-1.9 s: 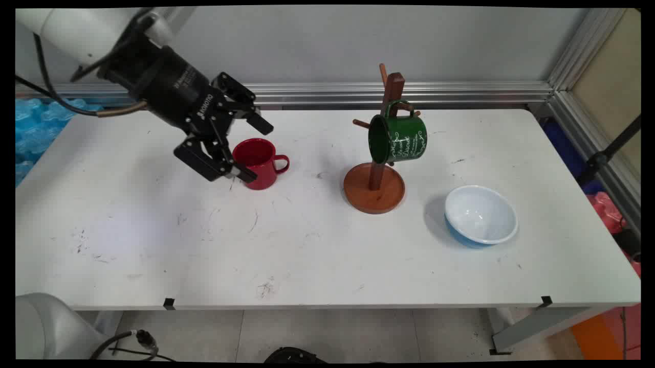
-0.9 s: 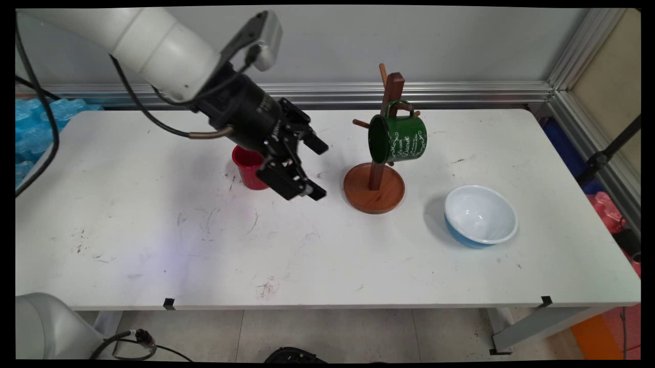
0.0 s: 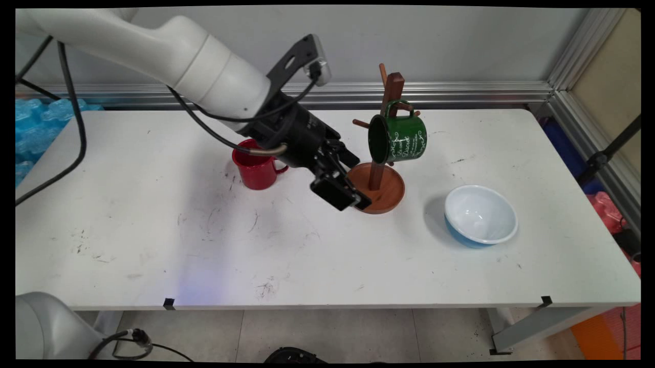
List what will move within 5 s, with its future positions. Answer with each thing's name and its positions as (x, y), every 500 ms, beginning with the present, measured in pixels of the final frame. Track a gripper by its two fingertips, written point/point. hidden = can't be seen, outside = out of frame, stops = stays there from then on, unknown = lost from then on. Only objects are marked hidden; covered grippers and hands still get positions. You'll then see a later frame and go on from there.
green mug: (398, 136) (398, 136) (398, 136) (398, 136) (398, 136) (399, 137) (402, 137) (407, 134) (414, 132) (425, 139) (417, 151)
gripper: (367, 204)/(357, 163) (393, 191)/(375, 156) (407, 179)/(385, 147) (415, 169)/(390, 139) (420, 159)/(395, 133) (414, 155)/(401, 141) (412, 151)/(406, 145) (416, 149)/(411, 144) (422, 148)/(417, 143) (432, 156)/(426, 150) (422, 171)/(416, 164)

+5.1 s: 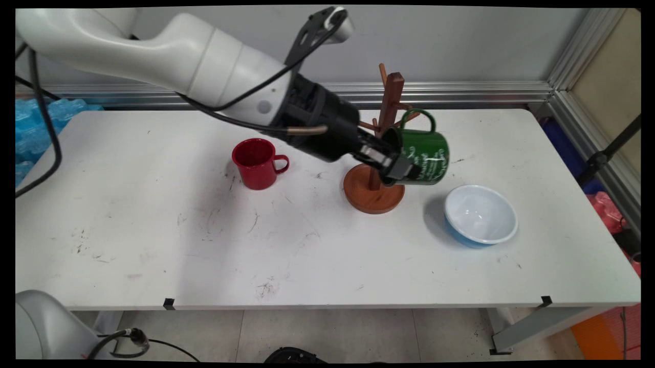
green mug: (416, 153) (370, 163) (324, 170) (279, 177) (259, 188) (244, 200) (230, 211) (225, 216) (223, 218) (227, 220) (232, 224)
gripper: (420, 173)/(414, 166) (368, 185)/(366, 178) (319, 191)/(318, 184) (270, 196)/(271, 190) (249, 206)/(251, 200) (234, 217)/(236, 211) (220, 229)/(222, 221) (215, 233)/(217, 226) (215, 235)/(217, 228) (219, 237)/(221, 230) (226, 240)/(228, 233)

